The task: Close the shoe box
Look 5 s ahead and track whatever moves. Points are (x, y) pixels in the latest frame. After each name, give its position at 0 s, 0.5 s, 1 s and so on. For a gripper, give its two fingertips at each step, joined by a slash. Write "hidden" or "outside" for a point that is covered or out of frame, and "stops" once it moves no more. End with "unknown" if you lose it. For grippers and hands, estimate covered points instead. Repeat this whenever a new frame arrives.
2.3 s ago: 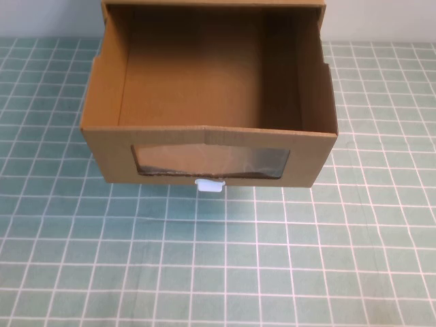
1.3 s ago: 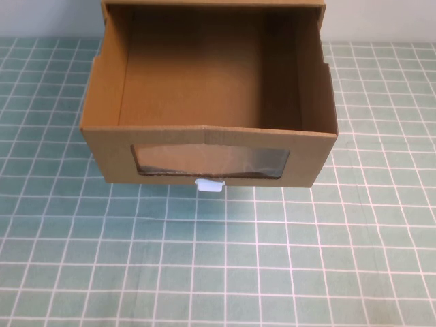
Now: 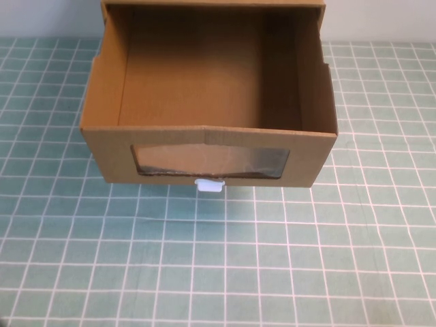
brown cardboard shoe box drawer: (209, 97) (209, 97) (209, 97) (209, 97) (209, 97) (209, 97) (209, 97) (209, 97) (210, 97) (210, 92) (215, 80)
left gripper: outside outside outside outside outside outside outside outside outside (114, 2)/(122, 2) (144, 1)/(149, 3)
right gripper: outside outside outside outside outside outside outside outside outside (202, 157)/(197, 144) (206, 111)/(202, 98)

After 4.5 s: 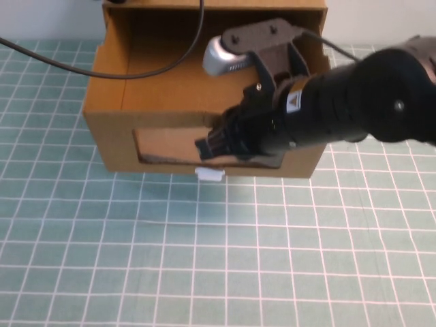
brown cardboard shoe box drawer: (210, 92) (215, 80) (214, 72) (214, 64) (214, 56) (214, 49) (214, 44) stops
left gripper: (114, 2)/(122, 2) (144, 1)/(149, 3) (114, 1)/(121, 1) (128, 1)/(133, 2) (141, 1)/(146, 3) outside outside outside outside outside outside
right gripper: (202, 157)/(197, 144) (206, 111)/(202, 98) (204, 93)/(200, 79) (207, 70)/(205, 56) (210, 47)/(210, 33) (239, 32)/(237, 18) (298, 50)/(296, 33) outside outside outside outside

